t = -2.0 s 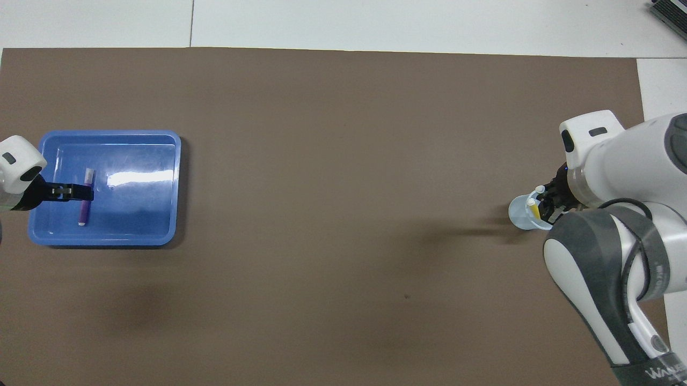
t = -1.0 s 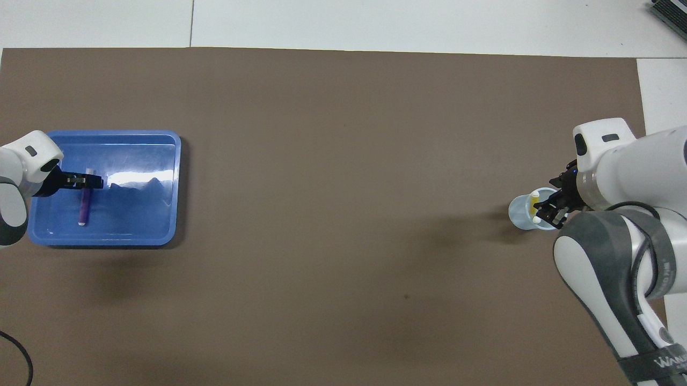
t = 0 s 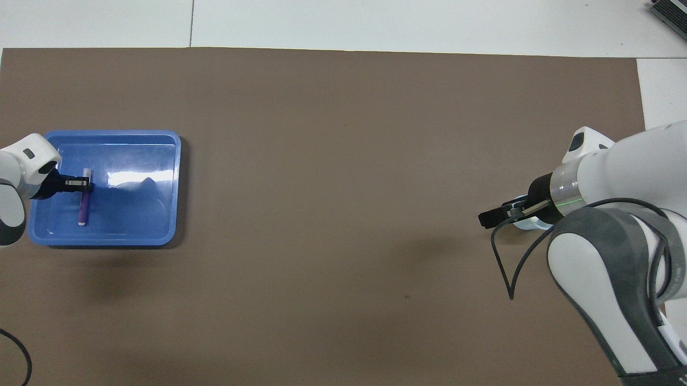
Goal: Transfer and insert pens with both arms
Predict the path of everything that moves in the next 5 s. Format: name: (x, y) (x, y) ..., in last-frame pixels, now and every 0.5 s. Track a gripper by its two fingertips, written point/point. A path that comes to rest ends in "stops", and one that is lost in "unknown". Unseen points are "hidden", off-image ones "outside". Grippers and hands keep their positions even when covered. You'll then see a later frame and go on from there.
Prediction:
purple pen: (86, 197) (85, 196) (82, 188) (99, 170) (123, 156) (169, 167) (201, 194) (225, 218) (234, 228) stops
robot's left gripper: (93, 186)/(85, 186) (93, 187)/(86, 187) (87, 178)/(80, 180) (99, 158)/(94, 163) (117, 147)/(116, 155) (168, 163)/(168, 172) (205, 197)/(204, 206) (221, 219)/(221, 228) (226, 224)/(226, 234) stops
robot's right gripper: (525, 205)/(486, 220) (505, 222)/(463, 220) (488, 230)/(449, 211) (471, 231)/(436, 204) (448, 227)/(415, 195) (425, 216)/(398, 179) (359, 209)/(337, 167) (306, 217)/(284, 173) (274, 239)/(246, 198) (270, 236)/(246, 202) (259, 232)/(239, 204)

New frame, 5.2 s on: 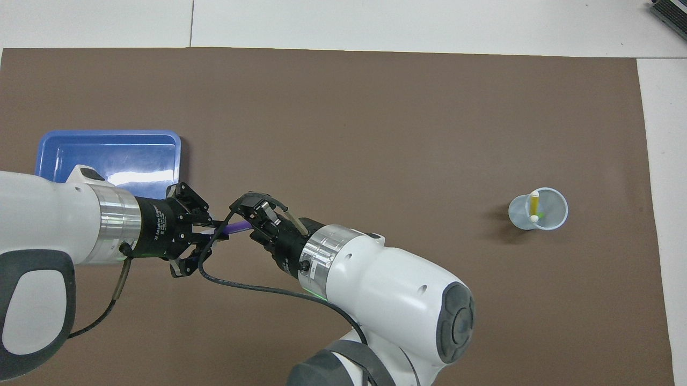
purple pen: (231, 228) (227, 228) (225, 227) (224, 224) (260, 229) (349, 238) (433, 249) hidden hidden hidden (531, 209)
robot's left gripper: (226, 225)/(227, 234) (224, 224)/(225, 233) (222, 223)/(223, 232) (220, 213)/(223, 240) (214, 200)/(217, 254) (173, 213)/(148, 261) (130, 235)/(86, 261) (75, 234)/(22, 242) (62, 205)/(5, 210) (64, 198)/(7, 201) (86, 184)/(31, 184)
robot's right gripper: (257, 232)/(238, 205) (251, 224)/(243, 212) (251, 223)/(245, 215) (252, 219)/(246, 211) (280, 220)/(272, 215) (374, 228)/(365, 228) (490, 232)/(481, 237) (542, 204)/(536, 213) (550, 184)/(546, 193) (547, 186)/(542, 194) (552, 177)/(534, 209)

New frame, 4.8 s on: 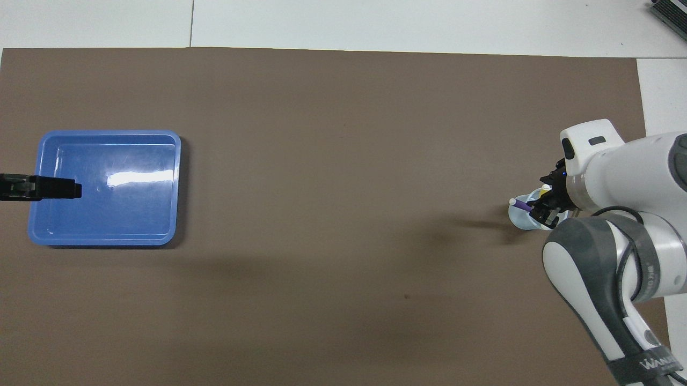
robot's left gripper: (78, 191)/(23, 192) (88, 168)/(34, 167) (94, 159)/(38, 156) (89, 173)/(33, 171) (75, 176)/(16, 173) stops
robot's right gripper: (546, 183)/(535, 203) (559, 177)/(537, 217) (560, 194)/(526, 225) (593, 207)/(544, 227) (586, 210)/(533, 226) (586, 200)/(534, 213) (591, 185)/(539, 196) (598, 187)/(544, 192) (597, 187)/(543, 192) (614, 183)/(557, 188) (643, 183)/(585, 184)

